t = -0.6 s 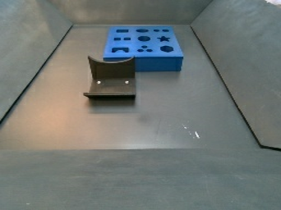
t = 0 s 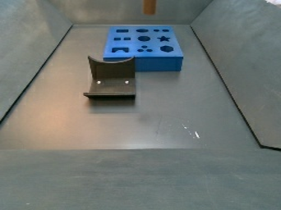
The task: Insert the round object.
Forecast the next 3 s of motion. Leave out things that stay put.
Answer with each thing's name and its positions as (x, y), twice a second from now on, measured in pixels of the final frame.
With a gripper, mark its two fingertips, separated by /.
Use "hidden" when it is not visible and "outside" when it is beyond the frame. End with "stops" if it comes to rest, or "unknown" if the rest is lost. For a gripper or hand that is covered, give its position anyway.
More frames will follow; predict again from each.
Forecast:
brown cylinder peg: (150, 4) (149, 13) (147, 19) (144, 22) (144, 25) (145, 31) (146, 36)
robot gripper: outside (142, 10)/(159, 10) (140, 14)/(156, 14) (136, 17)/(153, 17) (136, 21)/(152, 21) (137, 27)/(153, 27) (139, 32)/(154, 32)

